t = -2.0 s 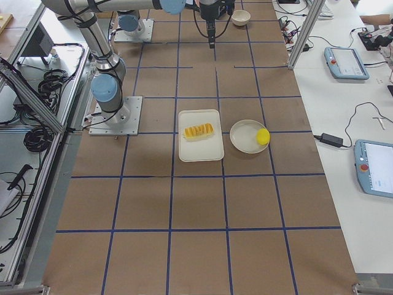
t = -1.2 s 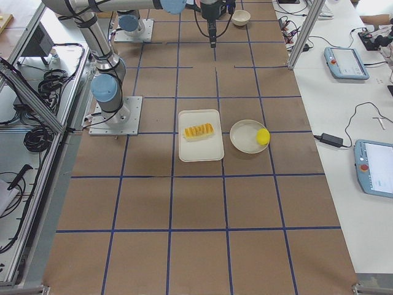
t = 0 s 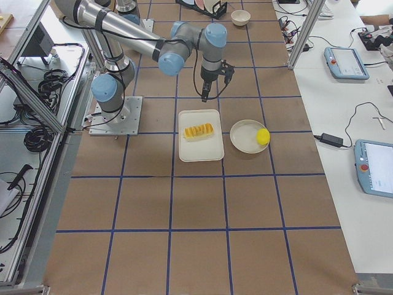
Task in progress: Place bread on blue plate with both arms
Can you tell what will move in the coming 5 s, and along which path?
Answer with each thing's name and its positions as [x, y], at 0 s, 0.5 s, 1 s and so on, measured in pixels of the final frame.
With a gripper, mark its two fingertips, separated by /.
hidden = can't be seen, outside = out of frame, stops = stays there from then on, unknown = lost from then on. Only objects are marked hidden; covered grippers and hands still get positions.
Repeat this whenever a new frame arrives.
ridged yellow bread: [198, 130] [198, 130] [198, 130] [198, 130] [198, 130] [198, 130] [199, 130] [207, 126] [209, 111] [202, 83] [196, 57]
robot's right gripper: [208, 89]/[205, 103] [211, 109]/[208, 122] [208, 117]/[204, 131] [200, 120]/[199, 134] [200, 122]/[201, 136] [200, 124]/[202, 137] [200, 128]/[201, 135] [205, 130]/[205, 131] [218, 113]/[218, 115] [211, 77]/[212, 79] [199, 56]/[199, 57]

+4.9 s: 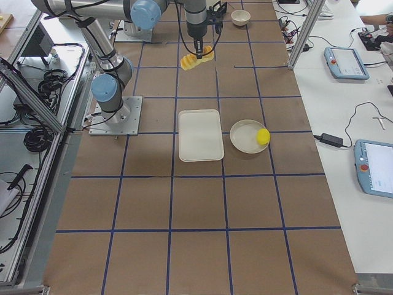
ridged yellow bread: [197, 58] [190, 55] [186, 52] [189, 51] [191, 52] [194, 53] [196, 53] [199, 53] [202, 53] [203, 52] [205, 51]
blue plate: hidden hidden hidden hidden hidden [203, 26] [207, 36] [213, 49] [218, 62] [219, 64] [219, 65]
robot's left gripper: outside outside outside outside outside [205, 15]/[205, 15] [211, 30]/[211, 30] [218, 45]/[219, 45] [218, 51]/[220, 51] [216, 49]/[220, 49] [218, 42]/[218, 44]
robot's right gripper: [200, 58]/[200, 59] [189, 51]/[190, 53] [190, 51]/[190, 52] [192, 50]/[192, 51] [192, 50]/[193, 51] [196, 52]/[196, 53] [196, 53]/[197, 54] [197, 53]/[197, 54] [203, 53]/[203, 54] [207, 54]/[207, 55] [207, 51]/[207, 52]

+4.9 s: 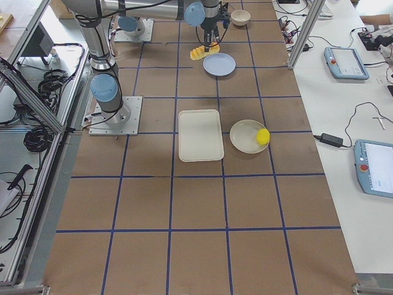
ridged yellow bread: [204, 51] [210, 50] [212, 55] [213, 58] stops
robot's left gripper: [218, 43]/[219, 44] [218, 28]/[217, 32] [216, 6]/[214, 10] outside outside outside outside outside outside/[200, 0] outside outside/[206, 1]
robot's right gripper: [207, 52]/[207, 53] [213, 51]/[213, 52] [216, 56]/[216, 57] [216, 57]/[216, 57] [216, 56]/[216, 57] [215, 53]/[217, 59] [216, 50]/[220, 58] [229, 47]/[233, 57] [227, 39]/[228, 50] [212, 31]/[212, 43] [209, 28]/[210, 40]

